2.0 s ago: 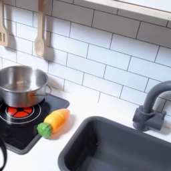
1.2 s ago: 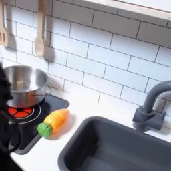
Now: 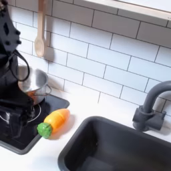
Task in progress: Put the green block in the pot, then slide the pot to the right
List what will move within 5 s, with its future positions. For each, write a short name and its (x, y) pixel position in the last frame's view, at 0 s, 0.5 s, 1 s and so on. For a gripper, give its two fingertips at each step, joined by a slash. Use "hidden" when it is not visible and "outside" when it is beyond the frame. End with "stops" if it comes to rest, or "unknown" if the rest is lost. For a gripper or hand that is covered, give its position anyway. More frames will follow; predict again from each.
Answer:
gripper: outside/(12, 124) outside/(6, 104) outside/(2, 93) outside outside outside outside outside outside outside outside

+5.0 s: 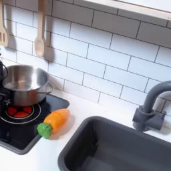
green block: hidden hidden hidden hidden hidden (0, 76) (3, 76) (9, 75) (15, 74) (19, 81) (26, 83)
gripper: outside outside outside outside outside outside/(3, 73) (0, 71)/(10, 74) (7, 69)/(16, 72) (14, 70)/(23, 73) (15, 70)/(25, 74) (15, 71)/(31, 77)

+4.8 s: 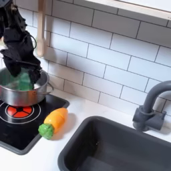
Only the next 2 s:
green block: (26, 83) (26, 83) (26, 83) (30, 88) (35, 93)
steel pot: (24, 85) (24, 85) (24, 85) (27, 89) (31, 94)
gripper: (15, 71)/(31, 76) (14, 73)/(30, 79) (17, 79)/(32, 85) (20, 88)/(36, 94) (25, 90)/(41, 97)

